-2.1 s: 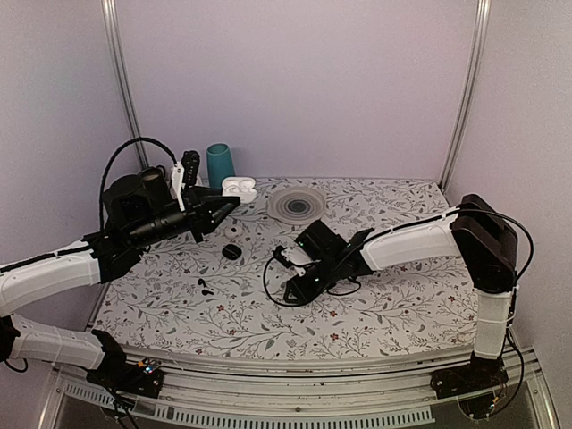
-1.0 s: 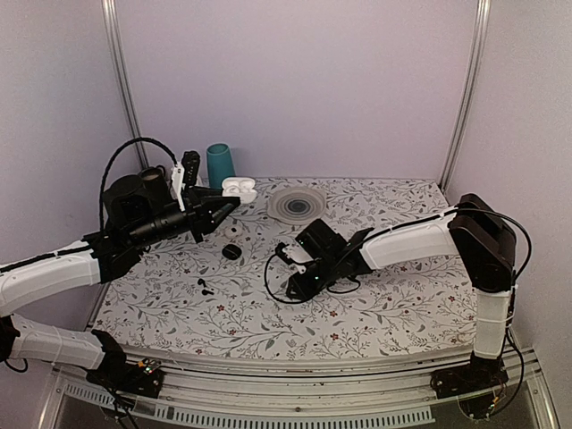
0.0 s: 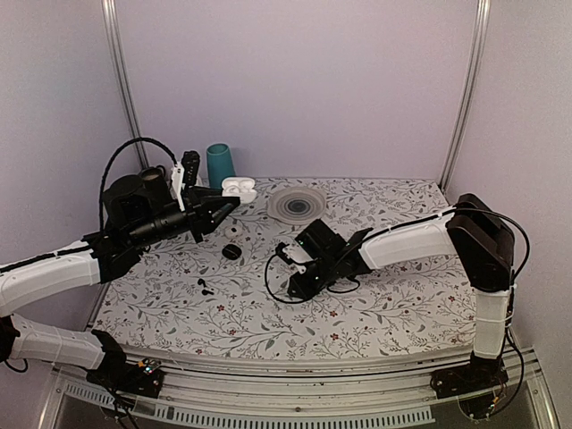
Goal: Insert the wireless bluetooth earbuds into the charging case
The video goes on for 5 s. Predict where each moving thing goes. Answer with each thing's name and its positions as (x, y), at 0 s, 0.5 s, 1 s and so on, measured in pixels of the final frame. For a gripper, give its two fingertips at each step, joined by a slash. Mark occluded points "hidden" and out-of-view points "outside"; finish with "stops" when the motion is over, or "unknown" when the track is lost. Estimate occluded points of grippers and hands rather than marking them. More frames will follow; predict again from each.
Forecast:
white charging case: (240, 190) (240, 192) (240, 192) (240, 192) (240, 192) (240, 192) (242, 194) (255, 200) (270, 207) (276, 214) (278, 220)
white earbud: hidden hidden hidden hidden hidden hidden hidden (315, 252) (319, 230) (311, 219) (294, 226)
robot's left gripper: (233, 195)/(237, 199) (234, 196)/(238, 201) (234, 196)/(238, 201) (234, 196)/(238, 201) (234, 196)/(238, 201) (234, 196)/(238, 201) (234, 196)/(238, 201) (249, 203)/(251, 210) (266, 208)/(266, 215) (268, 217)/(267, 224) (273, 224)/(271, 231)
robot's right gripper: (290, 292)/(294, 289) (293, 292)/(296, 289) (294, 293)/(298, 290) (296, 291)/(300, 288) (297, 289)/(303, 286) (299, 287)/(302, 285) (299, 286)/(301, 285) (310, 266)/(311, 265) (327, 221)/(328, 220) (315, 209)/(316, 208) (295, 221)/(296, 220)

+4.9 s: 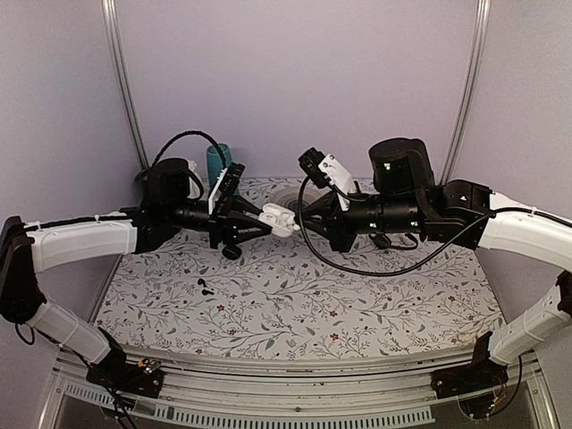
robot's right gripper: (296, 219)/(297, 217) (292, 223)/(293, 221) (294, 224)/(295, 223) (293, 226)/(294, 225) (290, 231)/(291, 230) (288, 234)/(292, 228) (288, 234)/(293, 227) (295, 222)/(303, 211) (310, 197)/(321, 191) (298, 205)/(308, 200) (290, 215)/(298, 210)

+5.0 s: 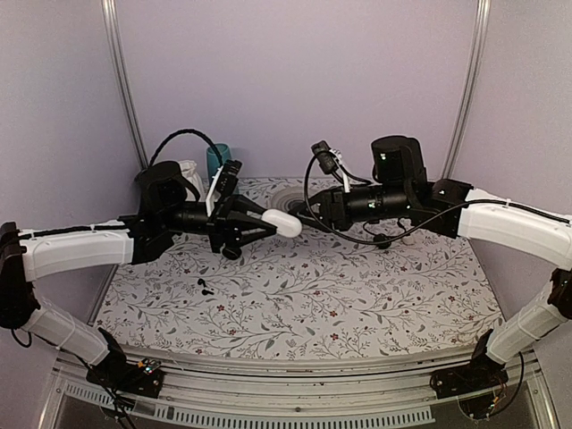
white charging case: (282, 223) (284, 218) (286, 211) (285, 196) (288, 196) (288, 193) (287, 192) (303, 188) (340, 208) (353, 236) (352, 238)
robot's left gripper: (278, 221)/(276, 229) (278, 219)/(276, 226) (282, 212)/(281, 217) (281, 197)/(280, 201) (284, 197)/(283, 200) (284, 196)/(283, 199) (285, 196)/(282, 200) (269, 193)/(273, 204) (254, 188)/(263, 202) (254, 190)/(263, 205) (251, 188)/(259, 203)
robot's right gripper: (290, 215)/(299, 211) (303, 205)/(313, 200) (304, 214)/(309, 206) (295, 208)/(298, 204) (297, 204)/(299, 203) (295, 202)/(297, 201) (296, 199)/(298, 198) (310, 194)/(313, 194) (347, 214)/(351, 215) (357, 236)/(362, 240) (356, 234)/(360, 238)

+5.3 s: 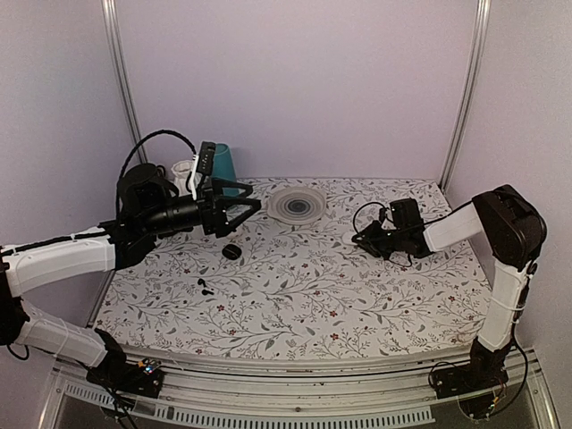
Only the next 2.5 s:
robot's right gripper: (355, 238)/(359, 242) (351, 232)/(364, 245) (364, 210)/(383, 222) (391, 196)/(410, 205) (407, 186)/(426, 189) (405, 188)/(425, 189)

